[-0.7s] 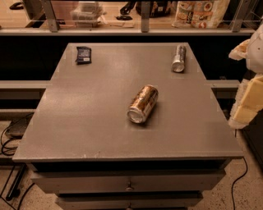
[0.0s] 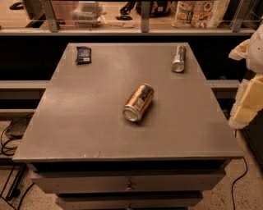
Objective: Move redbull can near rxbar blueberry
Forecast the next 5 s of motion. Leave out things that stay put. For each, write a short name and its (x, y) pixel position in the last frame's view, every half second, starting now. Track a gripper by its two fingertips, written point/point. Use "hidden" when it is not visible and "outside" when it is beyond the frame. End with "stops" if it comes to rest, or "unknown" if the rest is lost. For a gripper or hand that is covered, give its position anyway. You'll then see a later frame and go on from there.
robot gripper: (234, 125)/(231, 55) (226, 115)/(231, 52) (217, 106)/(228, 48) (204, 98)/(221, 47) (183, 91)/(208, 50) (177, 84)/(205, 49) (172, 77)/(202, 47) (167, 71)/(200, 47) (165, 69)/(197, 49) (163, 67)/(194, 52) (163, 66)/(191, 53)

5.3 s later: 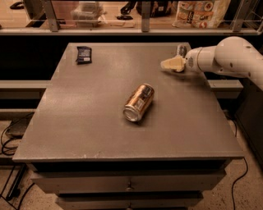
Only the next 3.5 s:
silver Red Bull can: (180, 59) (166, 43) (161, 31) (150, 34) (133, 39) (121, 44) (112, 51) (106, 56)
robot gripper: (162, 65)/(188, 54) (162, 52)/(175, 43) (162, 41)/(170, 34) (150, 43)/(159, 36) (135, 47)/(142, 40) (123, 52)/(131, 45) (114, 59)/(121, 52) (107, 63)/(118, 54)

